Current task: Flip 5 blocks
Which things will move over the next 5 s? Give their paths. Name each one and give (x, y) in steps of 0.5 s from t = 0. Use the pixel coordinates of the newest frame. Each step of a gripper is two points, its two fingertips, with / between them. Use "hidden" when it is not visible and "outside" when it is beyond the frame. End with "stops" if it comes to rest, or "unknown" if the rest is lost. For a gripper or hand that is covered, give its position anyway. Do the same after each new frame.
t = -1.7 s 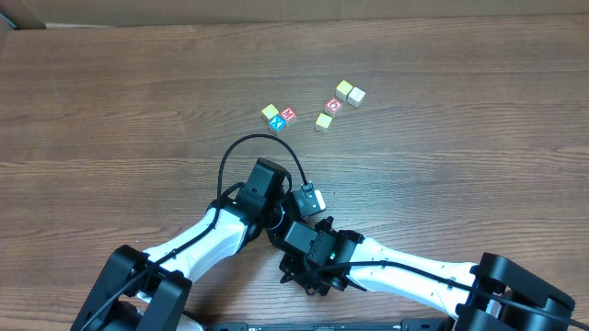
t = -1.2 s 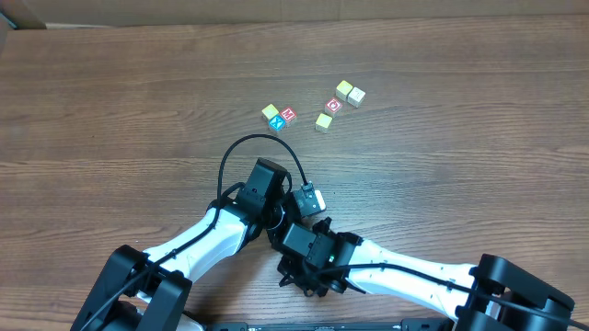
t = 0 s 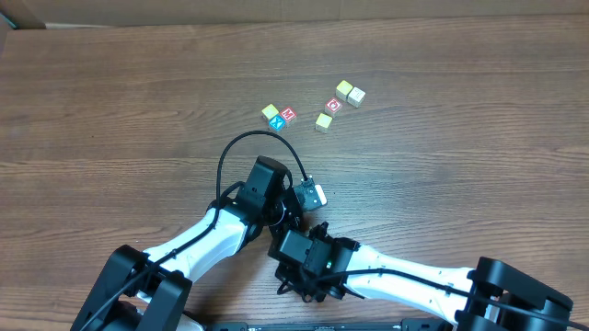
robot's left gripper: (303, 208)/(303, 208) (303, 208)/(303, 208) (303, 190)/(303, 190) (272, 158)/(272, 158) (181, 165)/(181, 165) (136, 208)/(136, 208) (71, 262)/(105, 239) (65, 269)/(119, 235) (76, 266)/(130, 235) stops
robot's right gripper: (290, 280)/(290, 280) (287, 288)/(287, 288) (303, 307)/(304, 307) (365, 274)/(365, 274) (382, 217)/(395, 221) (369, 173)/(427, 160) (386, 166)/(447, 150) stops

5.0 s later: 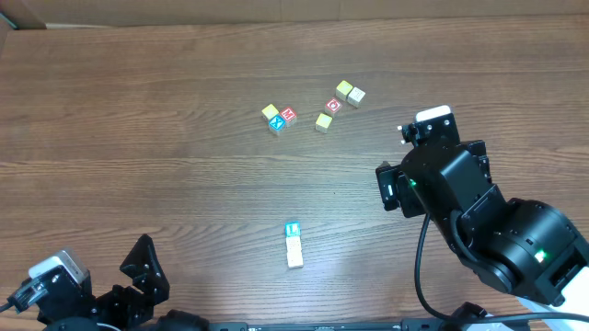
robot's left gripper: (76, 266)/(130, 235) (77, 266)/(131, 235) (78, 266)/(131, 235) (78, 266)/(131, 235) (78, 266)/(131, 235) (78, 266)/(131, 235) (78, 266)/(131, 235) (77, 268)/(132, 237) (113, 199)/(182, 207) (160, 182)/(215, 188) (175, 193)/(224, 197)
robot's right gripper: (388, 165)/(449, 150) (428, 103)/(490, 94) (448, 175)/(493, 166) (431, 183)/(473, 175) (411, 193)/(456, 182) stops

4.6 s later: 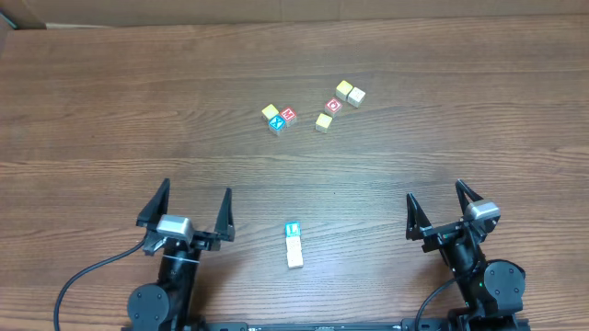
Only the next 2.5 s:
robot's left gripper: (163, 182)/(216, 189) (176, 194)/(224, 199) stops

